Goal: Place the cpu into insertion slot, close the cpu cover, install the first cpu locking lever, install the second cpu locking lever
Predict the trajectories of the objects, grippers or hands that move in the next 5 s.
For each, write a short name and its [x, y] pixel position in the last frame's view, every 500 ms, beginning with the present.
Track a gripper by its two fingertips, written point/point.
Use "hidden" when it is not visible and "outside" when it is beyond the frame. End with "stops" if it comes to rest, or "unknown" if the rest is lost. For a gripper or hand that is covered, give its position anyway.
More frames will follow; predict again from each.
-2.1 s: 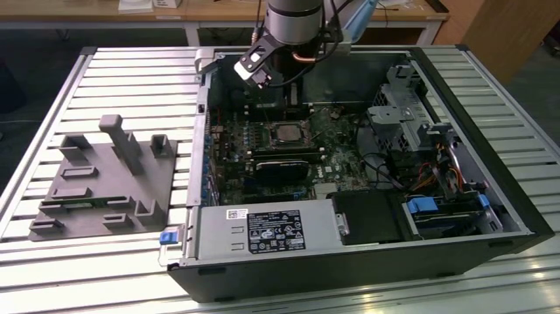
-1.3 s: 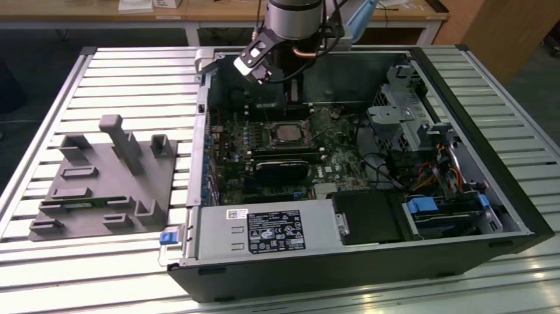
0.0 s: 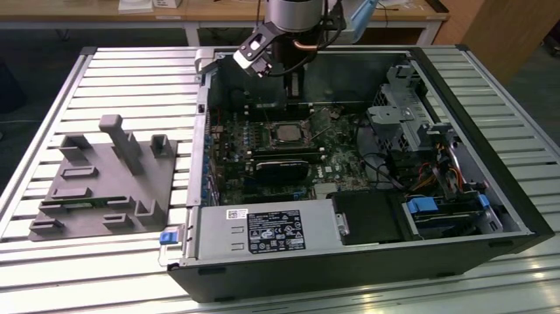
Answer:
gripper: [292, 117]/[292, 117] [292, 116]/[292, 116] [295, 116]/[295, 116] [302, 116]/[302, 115] [310, 115]/[309, 115] [319, 115]/[319, 114] [327, 114]/[327, 114] [334, 114]/[334, 114] [337, 115]/[337, 115] [338, 118]/[338, 118] [337, 121]/[337, 121]

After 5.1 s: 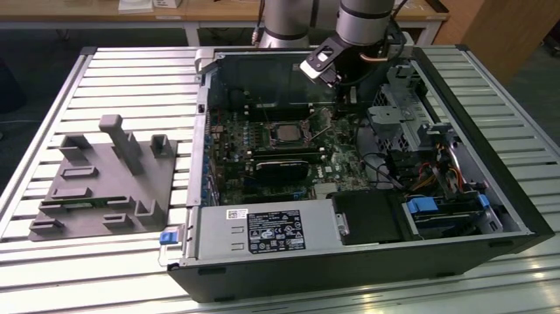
metal cpu locking lever: [323, 127] [323, 127] [323, 127] [322, 127] [321, 127] [320, 127] [317, 127] [314, 127] [311, 127] [308, 127] [305, 127]
gripper: [337, 122]/[337, 122] [336, 123]/[336, 123] [336, 123]/[336, 123] [336, 123]/[336, 123] [334, 124]/[334, 123] [329, 124]/[329, 124] [324, 124]/[324, 124] [320, 124]/[320, 124] [313, 125]/[313, 125] [309, 125]/[309, 125] [305, 125]/[305, 125]

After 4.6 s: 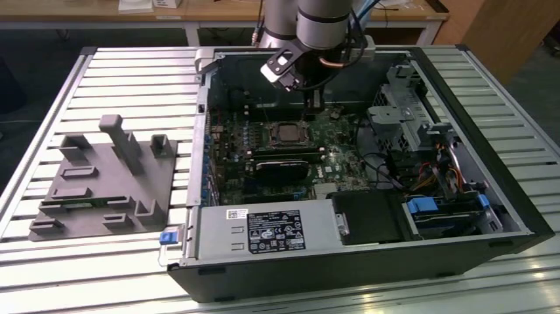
gripper: [308, 125]/[308, 125] [305, 126]/[305, 125] [301, 127]/[301, 126] [297, 128]/[297, 128] [294, 130]/[294, 130] stops

